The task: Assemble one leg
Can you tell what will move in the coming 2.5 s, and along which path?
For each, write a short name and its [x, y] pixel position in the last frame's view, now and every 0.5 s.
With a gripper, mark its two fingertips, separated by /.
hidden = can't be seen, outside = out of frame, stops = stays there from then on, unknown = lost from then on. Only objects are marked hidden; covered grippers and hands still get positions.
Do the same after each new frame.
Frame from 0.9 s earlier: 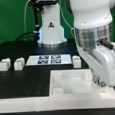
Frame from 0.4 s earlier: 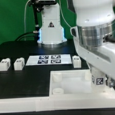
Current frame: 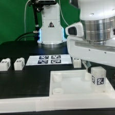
white square tabletop: [81, 84] [81, 84] [80, 84] [81, 84] [81, 82] [80, 84]
gripper: [93, 73]/[114, 78] [84, 79]/[108, 76] [91, 78]/[103, 78] [92, 77]/[101, 80] [96, 75]/[97, 80] [97, 74]/[96, 81]

